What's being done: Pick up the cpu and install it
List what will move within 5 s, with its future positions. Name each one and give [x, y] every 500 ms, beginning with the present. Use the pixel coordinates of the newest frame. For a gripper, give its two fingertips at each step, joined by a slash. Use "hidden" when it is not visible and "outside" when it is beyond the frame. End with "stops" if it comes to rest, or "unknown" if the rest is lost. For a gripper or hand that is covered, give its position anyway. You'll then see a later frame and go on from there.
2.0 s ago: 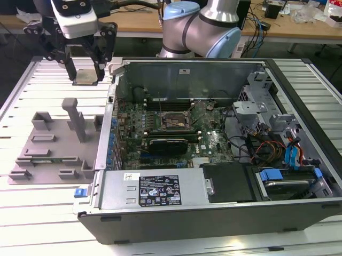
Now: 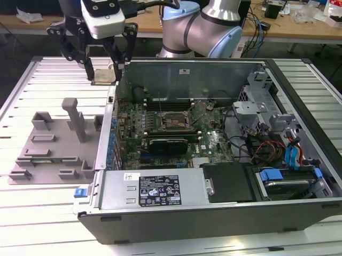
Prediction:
square silver CPU: [104, 77] [112, 77] [119, 77] [125, 77] [131, 77] [140, 77] [147, 77] [152, 78] [157, 79] [162, 79] [166, 81]
gripper: [118, 82]/[95, 82] [127, 82]/[104, 82] [133, 82]/[111, 81] [138, 82]/[115, 81] [143, 82]/[120, 81] [153, 81]/[131, 81] [162, 81]/[139, 81] [165, 81]/[143, 81] [168, 82]/[146, 82] [174, 83]/[151, 82] [178, 85]/[156, 84]

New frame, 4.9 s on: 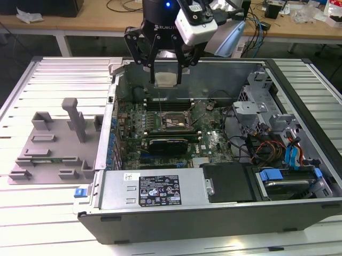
square silver CPU: [166, 80] [168, 83] [171, 86] [173, 89] [175, 91] [176, 93] stops
gripper: [177, 84]/[155, 84] [179, 88]/[157, 88] [183, 91]/[162, 91] [186, 94]/[165, 94] [186, 95]/[165, 95] [186, 96]/[166, 96] [186, 96]/[166, 95] [185, 97]/[166, 97] stops

